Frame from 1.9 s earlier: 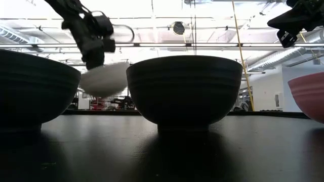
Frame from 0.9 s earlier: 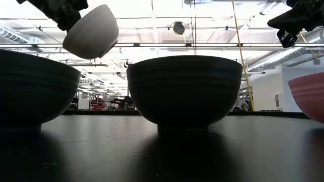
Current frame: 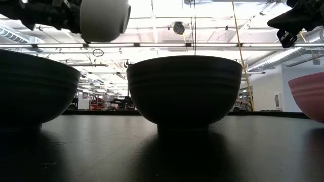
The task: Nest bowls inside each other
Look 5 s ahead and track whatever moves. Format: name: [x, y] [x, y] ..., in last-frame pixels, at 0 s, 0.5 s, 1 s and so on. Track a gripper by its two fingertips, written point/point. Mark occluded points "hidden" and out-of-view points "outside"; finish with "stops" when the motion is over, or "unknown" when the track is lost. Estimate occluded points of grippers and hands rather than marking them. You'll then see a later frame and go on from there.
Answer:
white bowl: [104, 17] [120, 16] [134, 14] [157, 27] [169, 39] [174, 45] [176, 50] [175, 55] [178, 59] hidden hidden
left gripper: [105, 28]/[105, 24] [120, 31]/[120, 27] [134, 30]/[134, 26] [152, 44]/[153, 40] [162, 55]/[164, 52] [166, 60]/[168, 57] [167, 63]/[169, 60] [166, 66]/[168, 63] [168, 69]/[170, 66] [168, 84]/[170, 81] [160, 90]/[163, 88]

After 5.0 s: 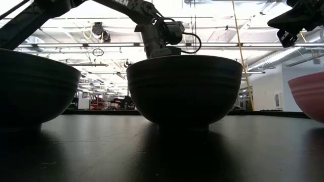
left gripper: [160, 90]/[163, 88] [153, 92]/[156, 90] [152, 93]/[154, 91] [150, 93]/[153, 91] [151, 93]/[153, 91] [151, 93]/[153, 91] [151, 94]/[154, 91] [151, 95]/[155, 90] [150, 92]/[155, 86] [149, 86]/[154, 78] [151, 88]/[157, 81]

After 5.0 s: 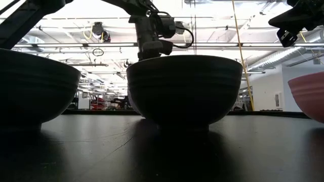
left gripper: [151, 88]/[157, 81] [154, 98]/[159, 93] [151, 99]/[155, 94] [150, 100]/[153, 95] [150, 101]/[154, 96] [151, 101]/[154, 96] [150, 97]/[154, 91] [150, 91]/[154, 85] [151, 78]/[154, 71] [157, 35]/[159, 32] [155, 0]/[156, 0]

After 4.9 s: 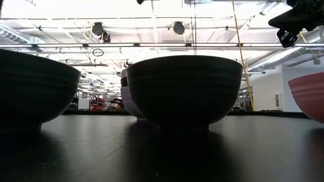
left gripper: [162, 0]/[163, 0] [128, 0]/[127, 0] [102, 18]/[97, 0] [89, 44]/[86, 30] [86, 53]/[85, 48] [86, 66]/[86, 63] [86, 64]/[86, 61] [85, 63]/[85, 61] [83, 63]/[83, 61] [82, 66]/[82, 63] [84, 67]/[84, 64]
right gripper: [268, 23]/[278, 35] [268, 23]/[278, 35] [268, 23]/[278, 35] [268, 23]/[278, 35] [268, 23]/[278, 35] [268, 23]/[278, 35] [268, 23]/[278, 35] [263, 9]/[270, 28] [249, 0]/[248, 21] [268, 13]/[268, 38] [305, 58]/[299, 69]

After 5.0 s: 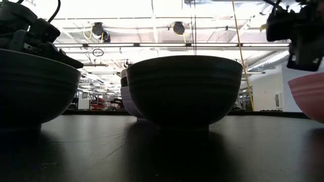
pink bowl: [323, 99] [323, 99] [323, 99] [323, 98] [323, 98] [323, 98] [323, 98] [323, 98] [323, 97] [318, 96] [304, 89]
right gripper: [305, 58]/[299, 69] [320, 61]/[307, 68] [323, 86]/[318, 89] [323, 94]/[316, 96] [323, 101]/[315, 103] [323, 107]/[313, 108] [323, 107]/[311, 108] [323, 107]/[311, 108] [323, 106]/[311, 107] [315, 105]/[310, 106] [304, 96]/[301, 98]

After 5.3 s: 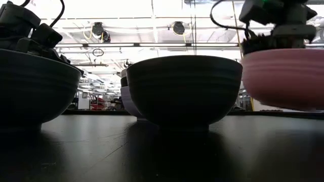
pink bowl: [293, 79] [278, 51] [262, 22] [243, 15] [241, 20] [217, 27] [194, 30] [179, 30] [169, 34] [163, 39] [157, 43]
right gripper: [292, 84]/[289, 86] [276, 56]/[273, 59] [260, 27]/[257, 31] [241, 19]/[238, 23] [239, 24]/[237, 28] [216, 32]/[213, 35] [194, 35]/[192, 38] [177, 35]/[175, 38] [166, 38]/[164, 41] [159, 43]/[157, 46] [154, 47]/[152, 50]

